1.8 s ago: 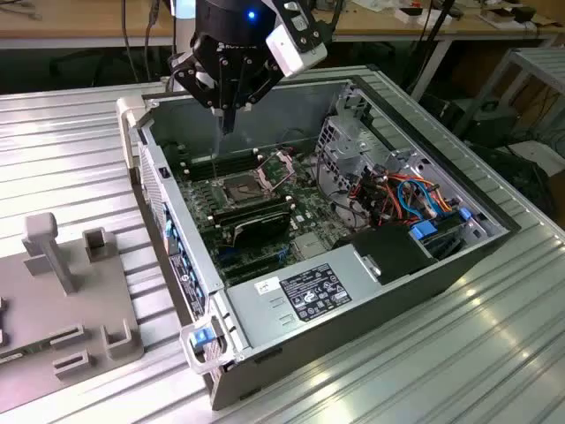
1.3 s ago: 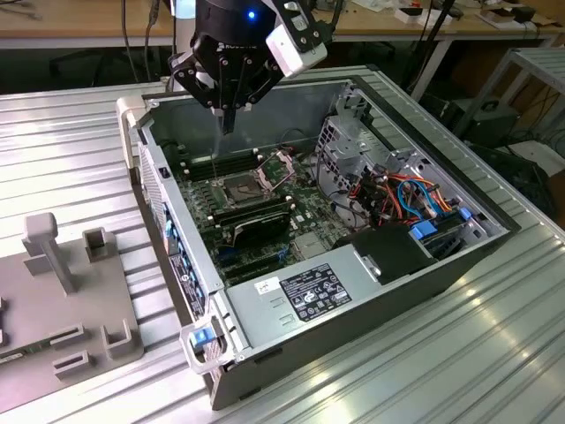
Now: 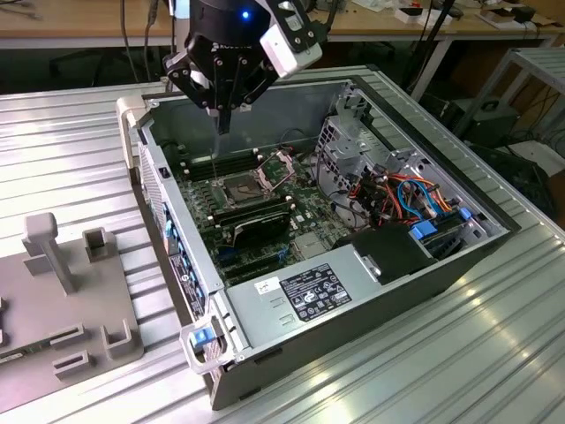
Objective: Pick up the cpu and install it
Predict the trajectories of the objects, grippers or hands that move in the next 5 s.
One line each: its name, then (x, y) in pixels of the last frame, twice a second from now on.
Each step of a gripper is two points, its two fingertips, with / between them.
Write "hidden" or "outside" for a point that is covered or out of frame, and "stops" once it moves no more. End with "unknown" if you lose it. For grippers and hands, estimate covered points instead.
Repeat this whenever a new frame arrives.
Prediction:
gripper: (222, 130)/(221, 130) (215, 132)/(214, 132) (206, 133)/(205, 133) (201, 134)/(201, 134) (200, 134)/(200, 134) (194, 135)/(193, 135) (188, 136)/(188, 136) (178, 137)/(178, 137) (166, 138)/(165, 138) (158, 139)/(157, 139) (149, 140)/(148, 141)

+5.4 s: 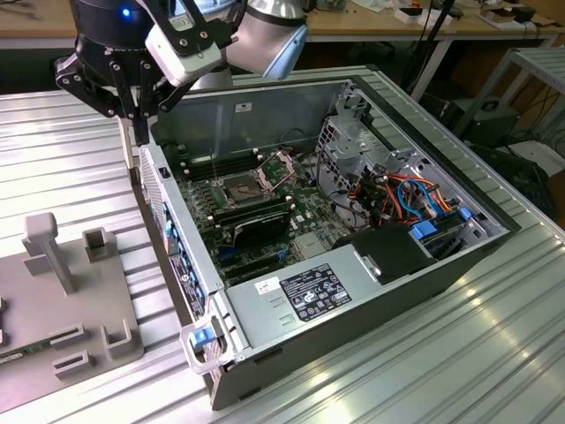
gripper: (143, 141)/(142, 141) (134, 142)/(133, 143) (122, 144)/(122, 144) (114, 145)/(113, 145) (104, 147)/(104, 147) (93, 148)/(93, 148) (84, 149)/(83, 149) (73, 151)/(72, 151) (61, 152)/(61, 152) (50, 154)/(50, 154) (38, 155)/(38, 155)

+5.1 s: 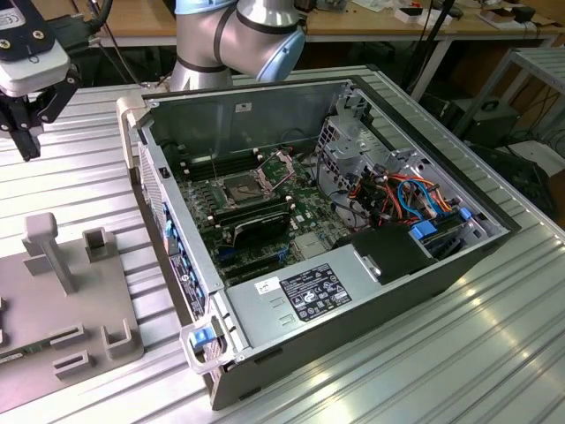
gripper: (36, 156)/(35, 156) (23, 157)/(23, 157) (13, 159)/(12, 159) (1, 160)/(0, 160) outside outside outside outside stops

